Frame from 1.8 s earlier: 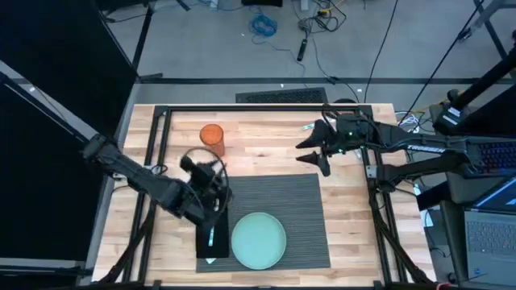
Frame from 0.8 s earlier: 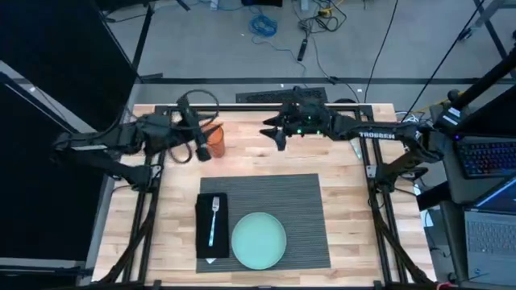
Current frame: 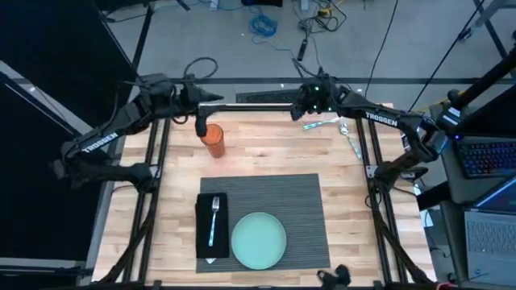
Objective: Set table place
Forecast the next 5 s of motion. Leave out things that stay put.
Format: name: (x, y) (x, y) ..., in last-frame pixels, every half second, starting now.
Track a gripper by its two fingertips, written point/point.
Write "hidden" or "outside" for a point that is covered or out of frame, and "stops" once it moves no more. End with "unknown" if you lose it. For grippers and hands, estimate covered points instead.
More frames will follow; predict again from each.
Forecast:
knife with blue patterned handle: (322, 122) (322, 122) (322, 122) (322, 122) (322, 123) (324, 125) (326, 129) (327, 130) (327, 129) (331, 136) (333, 139)
left gripper: (223, 97)/(224, 98) (208, 92)/(212, 98) (212, 100)/(215, 107) (213, 104)/(216, 111) (213, 102)/(215, 110) (215, 106)/(218, 113) (216, 108)/(218, 115) (216, 109)/(218, 116) (217, 111)/(219, 118) stops
right gripper: (293, 107)/(292, 115) (301, 105)/(302, 114) (310, 111)/(312, 120) (317, 117)/(320, 125) (319, 120)/(322, 126) (321, 122)/(324, 127) (322, 129)/(327, 132) (323, 129)/(327, 132) (323, 130)/(328, 132) (327, 133)/(333, 133) (330, 137)/(336, 135)

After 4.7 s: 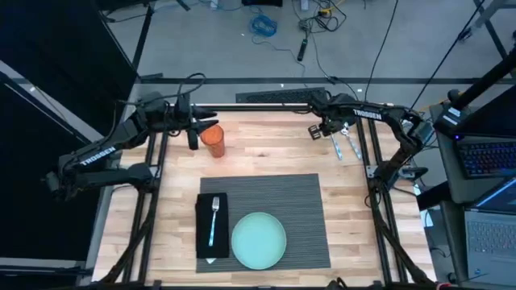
knife with blue patterned handle: (333, 139) (333, 139) (334, 139) (334, 139) (332, 142) (325, 157) (318, 173) (311, 189) (304, 208) (297, 226) (299, 229)
right gripper: (329, 135)/(335, 133) (330, 138)/(337, 136) (331, 141)/(339, 139) (332, 142)/(338, 140) (332, 145)/(336, 143) (324, 161)/(328, 160) (317, 177)/(321, 176) (310, 194)/(314, 193) (302, 212)/(306, 212) (295, 230)/(299, 230) (295, 229)/(303, 229)

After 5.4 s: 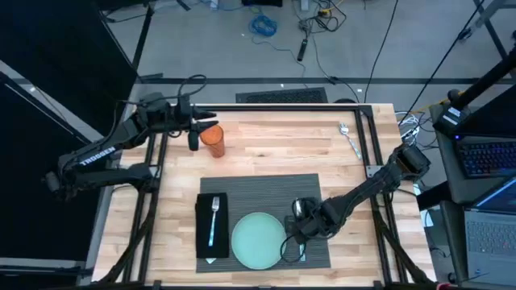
spoon with blue patterned handle: (350, 139) (350, 139) (350, 139) (350, 139) (350, 139) (350, 139) (350, 139) (350, 139) (350, 139) (343, 135) (325, 147)
right gripper: (295, 228)/(306, 227) (310, 169)/(321, 167) (338, 141)/(348, 137) (345, 139)/(355, 135) (346, 142)/(356, 138) (347, 144)/(357, 140) (345, 141)/(355, 137) (347, 141)/(354, 138) (349, 142)/(353, 140) (343, 138)/(347, 137) (324, 151)/(328, 150)

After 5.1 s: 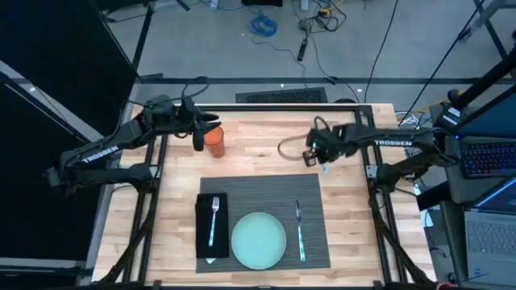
spoon with blue patterned handle: (322, 149) (315, 202) (315, 219) stops
left gripper: (219, 117)/(222, 122) (219, 117)/(222, 123) (219, 115)/(222, 122) (219, 115)/(223, 121) (219, 115)/(223, 122) (219, 115)/(223, 122) (219, 115)/(222, 121) (219, 114)/(222, 121) (209, 119)/(212, 126) (199, 123)/(202, 130) (203, 130)/(205, 138)
right gripper: (320, 153)/(324, 152) (313, 206)/(317, 205) (314, 223)/(318, 222) (315, 228)/(319, 227) (314, 227)/(319, 226) (313, 227)/(321, 226) (311, 222)/(321, 220) (308, 213)/(319, 211) (287, 172)/(292, 172) (266, 130)/(264, 134) (270, 128)/(268, 132)

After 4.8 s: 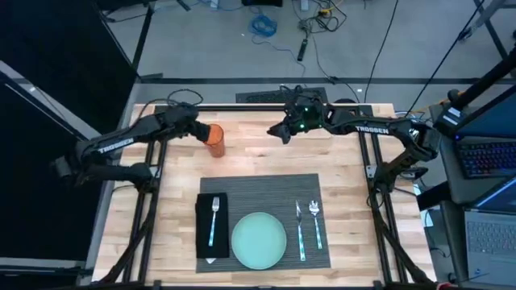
orange translucent cup: (213, 140) (213, 140) (218, 142) (238, 143) (245, 145) (245, 145) (245, 145) (245, 145) (255, 147) (268, 131) (278, 160)
left gripper: (203, 129)/(205, 137) (203, 132)/(205, 139) (206, 136)/(208, 142) (227, 138)/(227, 143) (231, 128)/(232, 137) (224, 130)/(224, 139) (216, 132)/(217, 141) (213, 131)/(214, 141) (214, 132)/(214, 142) stops
right gripper: (268, 129)/(267, 133) (271, 127)/(269, 131) (272, 126)/(270, 130) (272, 126)/(270, 130) (271, 125)/(268, 130) (262, 129)/(264, 136) (253, 134)/(259, 142) (250, 138)/(257, 145) (254, 145)/(259, 149) (268, 130)/(273, 135) (279, 158)/(284, 160)

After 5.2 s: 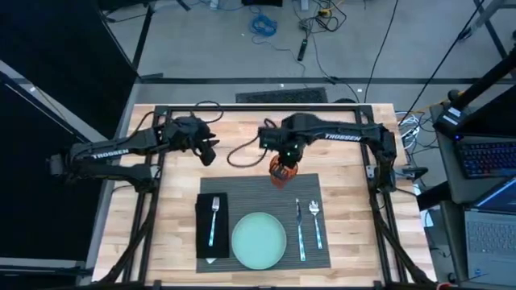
orange translucent cup: (282, 171) (280, 182) (282, 184) (282, 183) (282, 182) stops
left gripper: (216, 135)/(219, 141) (218, 138)/(221, 144) (218, 139)/(222, 145) (218, 139)/(222, 145) (218, 139)/(222, 145) (218, 139)/(222, 145) (218, 139)/(222, 145) (217, 137)/(220, 144) (210, 131)/(213, 138) (204, 126)/(206, 133) (200, 124)/(202, 130)
right gripper: (283, 168)/(289, 170) (280, 180)/(286, 181) (281, 182)/(287, 184) (281, 181)/(287, 183) (281, 180)/(287, 182) (280, 179)/(289, 181) (279, 178)/(291, 181) (281, 175)/(293, 179) (293, 163)/(297, 169) (309, 152)/(306, 161) (333, 152)/(331, 163)

